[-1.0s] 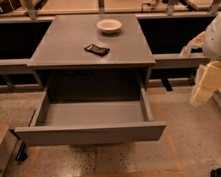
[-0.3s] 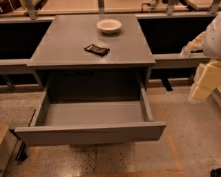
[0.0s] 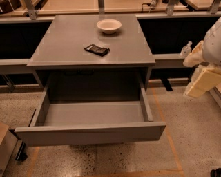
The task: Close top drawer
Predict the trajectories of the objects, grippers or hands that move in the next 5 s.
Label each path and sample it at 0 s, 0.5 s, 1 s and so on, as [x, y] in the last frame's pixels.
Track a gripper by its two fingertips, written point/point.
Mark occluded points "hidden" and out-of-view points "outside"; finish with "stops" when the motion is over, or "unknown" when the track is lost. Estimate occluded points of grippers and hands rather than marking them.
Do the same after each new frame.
grey top drawer: [93, 111] [93, 111] [93, 111] [93, 111] [93, 111] [93, 111] [93, 109] [93, 106] [93, 97] stops
robot gripper with cream fingers: [185, 64]/[187, 96] [182, 90]/[183, 98] [179, 100]/[179, 106] [172, 111]/[172, 116] [161, 122]/[161, 128] [152, 134]/[152, 138] [148, 136]/[148, 140] [147, 133]/[147, 137] [139, 121]/[140, 125] [137, 116]/[137, 119] [134, 110]/[134, 113]

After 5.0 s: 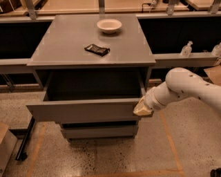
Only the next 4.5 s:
grey top drawer: [93, 96] [93, 90] [93, 88] [93, 88] [93, 88] [93, 87] [93, 86] [93, 85] [93, 85] [93, 83]
robot gripper with cream fingers: [134, 110]/[134, 113] [134, 107]/[134, 110] [132, 103]/[132, 106] [128, 96]/[128, 99] [129, 97]/[129, 100] [128, 97]/[128, 100] [128, 95]/[127, 98] [128, 95]/[128, 97] [128, 95]/[128, 97] [129, 90]/[128, 110]

